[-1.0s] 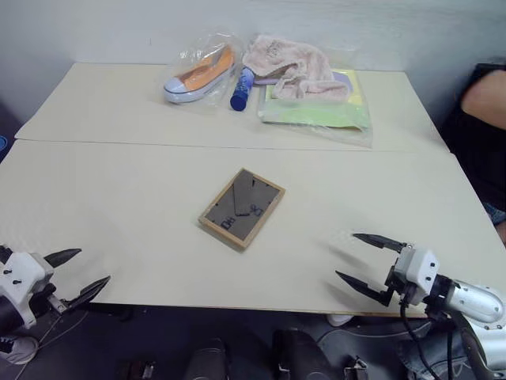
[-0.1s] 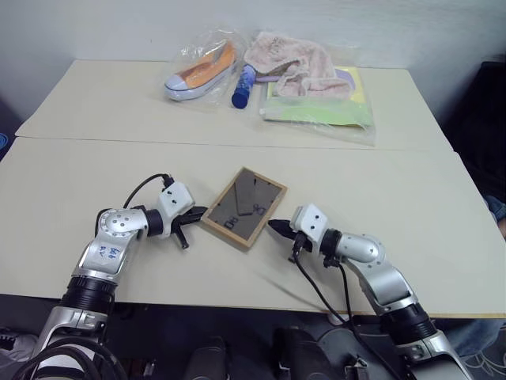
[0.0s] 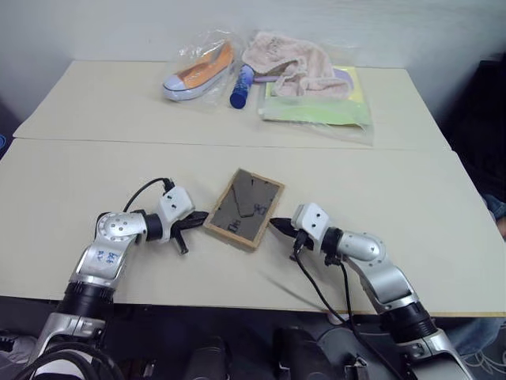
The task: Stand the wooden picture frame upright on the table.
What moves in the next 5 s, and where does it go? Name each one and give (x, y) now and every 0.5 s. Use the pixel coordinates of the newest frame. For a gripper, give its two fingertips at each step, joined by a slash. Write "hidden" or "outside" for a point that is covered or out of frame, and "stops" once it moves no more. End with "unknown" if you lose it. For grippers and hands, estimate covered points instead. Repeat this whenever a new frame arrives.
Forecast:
wooden picture frame: (244, 210) (247, 211) (250, 211) (252, 207) (252, 203) (244, 189) (243, 188) (241, 189) (232, 201) (244, 211) (251, 208)
left gripper: (208, 212)/(209, 215) (213, 219)/(215, 220) (219, 226)/(221, 226) (246, 228)/(250, 224) (247, 229)/(251, 225) (235, 218)/(240, 221) (233, 218)/(238, 222) (232, 220)/(237, 224) (220, 234)/(224, 232) (234, 240)/(238, 236) (233, 233)/(239, 233)
right gripper: (270, 219)/(270, 222) (275, 224)/(274, 226) (280, 230)/(279, 231) (276, 231)/(275, 233) (279, 231)/(278, 234) (270, 186)/(260, 209) (257, 180)/(246, 210) (259, 189)/(250, 222) (286, 180)/(283, 205) (266, 210)/(267, 182) (264, 206)/(261, 189)

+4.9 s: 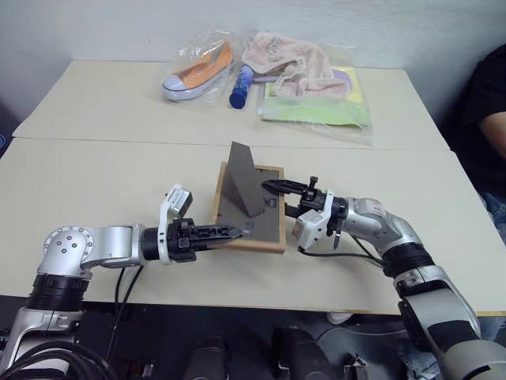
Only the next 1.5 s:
wooden picture frame: (250, 207) (256, 208) (263, 209) (263, 206)
left gripper: (239, 236)/(244, 232) (211, 223)/(221, 237) (183, 211)/(198, 242) (167, 215)/(182, 251)
right gripper: (263, 204)/(261, 184) (268, 214)/(264, 207) (272, 224)/(267, 230) (271, 218)/(263, 238)

